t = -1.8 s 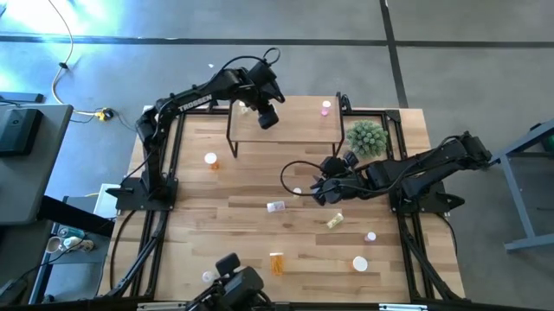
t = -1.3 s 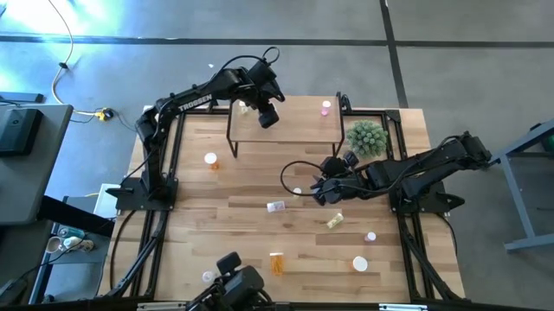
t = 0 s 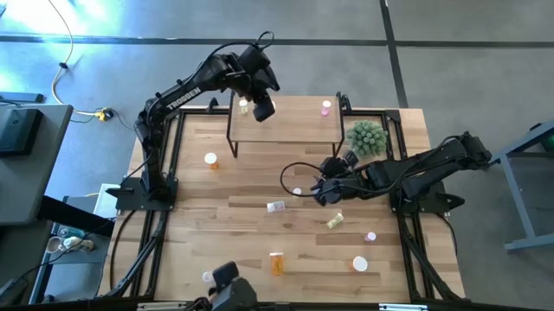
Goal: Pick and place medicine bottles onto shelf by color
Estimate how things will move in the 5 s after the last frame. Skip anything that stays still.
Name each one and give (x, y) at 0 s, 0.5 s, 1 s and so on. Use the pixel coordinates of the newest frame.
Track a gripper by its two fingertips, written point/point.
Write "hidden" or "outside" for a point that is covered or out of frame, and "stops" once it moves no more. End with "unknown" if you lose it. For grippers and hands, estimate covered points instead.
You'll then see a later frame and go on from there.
robot's left gripper: (267, 98)/(271, 108) (270, 129)/(272, 139) (264, 153)/(265, 164) (265, 179)/(265, 190) (264, 190)/(264, 202) (266, 187)/(266, 199) (267, 186)/(268, 198) stops
robot's right gripper: (314, 176)/(322, 167) (314, 179)/(321, 170) (315, 191)/(320, 180) (324, 215)/(329, 204) (335, 238)/(343, 223) (350, 252)/(362, 239) (359, 269)/(370, 256) (361, 277)/(370, 261) (353, 272)/(362, 255) (354, 266)/(359, 255) (351, 264)/(357, 254)

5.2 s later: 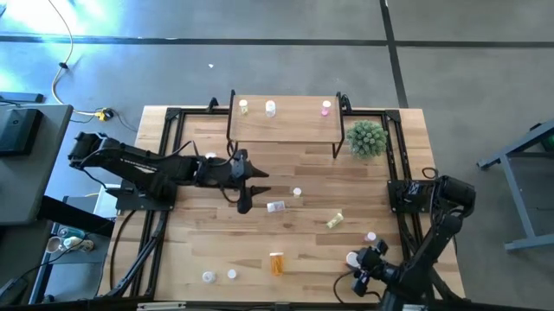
orange pill bottle with white cap: (352, 260) (334, 222) (315, 184) (298, 146) (302, 110) (312, 84) (304, 95) (297, 107) stops
robot's left gripper: (269, 176)/(270, 187) (268, 162)/(270, 173) (265, 157)/(267, 168) stops
robot's right gripper: (345, 263)/(351, 253) (322, 240)/(329, 231) (304, 193)/(311, 184) (291, 146)/(298, 138) (297, 110)/(304, 102) (305, 83)/(314, 77) (292, 98)/(300, 91) (292, 108)/(299, 102) (293, 110)/(300, 104) (293, 111)/(302, 103) (293, 107)/(302, 98)

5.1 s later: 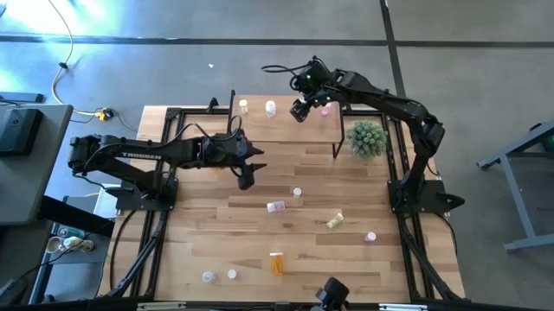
robot's left gripper: (263, 153)/(266, 164) (262, 138)/(265, 150) (253, 134)/(256, 146) (246, 136)/(249, 148) (245, 181)/(244, 193) (243, 202)/(241, 214) (246, 200)/(245, 212) stops
robot's right gripper: (294, 106)/(303, 97) (296, 111)/(304, 99) (295, 143)/(298, 128) (286, 179)/(289, 163) (285, 201)/(289, 185) (295, 208)/(302, 195) (303, 207)/(312, 195) (299, 200)/(307, 187) (294, 197)/(301, 184) (292, 196)/(299, 184) (294, 194)/(297, 188)

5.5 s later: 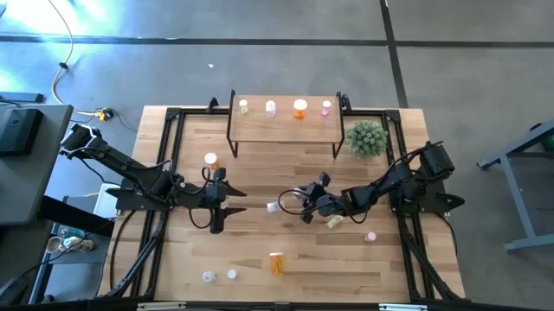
small pale yellow bottle with white cap: (297, 194) (295, 192) (288, 179) (280, 168) (273, 165) (267, 164) (262, 163) (260, 164) stops
robot's left gripper: (247, 196)/(246, 209) (247, 196)/(246, 209) (246, 193)/(247, 206) (249, 171)/(251, 183) (250, 159)/(253, 173) (255, 156)/(257, 171) (258, 157)/(259, 172) (259, 160)/(261, 173) stops
robot's right gripper: (294, 194)/(297, 189) (292, 191)/(295, 187) (287, 178)/(290, 173) (277, 168)/(280, 162) (269, 162)/(270, 156) (264, 159)/(265, 152) (259, 165)/(260, 159) (257, 167)/(258, 160) (258, 167)/(259, 160) (258, 168)/(259, 160) (263, 167)/(265, 151)

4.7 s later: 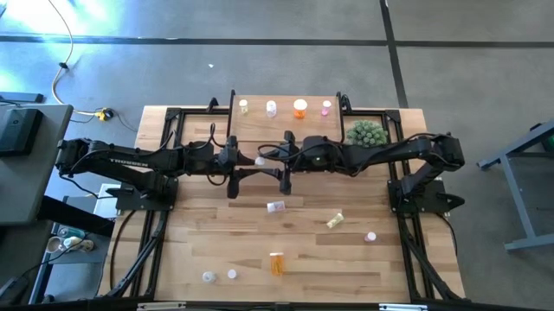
small pale yellow bottle with white cap: (261, 163) (256, 157) (253, 151) (249, 146) (242, 141) (241, 148) (241, 152) stops
robot's left gripper: (260, 164)/(260, 169) (257, 156)/(258, 161) (253, 152)/(255, 157) (247, 142)/(249, 146) (244, 143)/(246, 148) (243, 149)/(244, 154) (244, 154)/(245, 158) stops
robot's right gripper: (259, 169)/(261, 157) (265, 160)/(268, 143) (269, 139)/(273, 122) (271, 131)/(274, 113) (263, 135)/(266, 117) (248, 145)/(249, 129) (239, 151)/(241, 135) (238, 158)/(239, 144) (238, 158)/(239, 147) stops

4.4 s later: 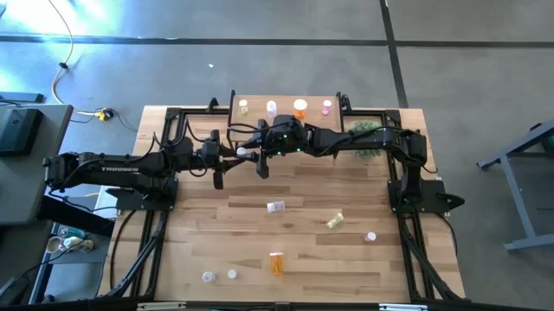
small pale yellow bottle with white cap: (241, 154) (241, 154) (242, 153) (243, 134) (242, 119) (241, 115) (243, 113) (243, 121) (242, 124) stops
robot's left gripper: (244, 155)/(245, 160) (244, 154)/(245, 159) (244, 152)/(245, 163) (233, 140)/(237, 154) (229, 138)/(233, 151) stops
robot's right gripper: (238, 156)/(238, 149) (238, 155)/(238, 149) (238, 156)/(239, 150) (241, 139)/(242, 133) (239, 101)/(241, 96) (236, 114)/(239, 110) (240, 116)/(242, 111) (239, 120)/(242, 116) (238, 123)/(241, 119) stops

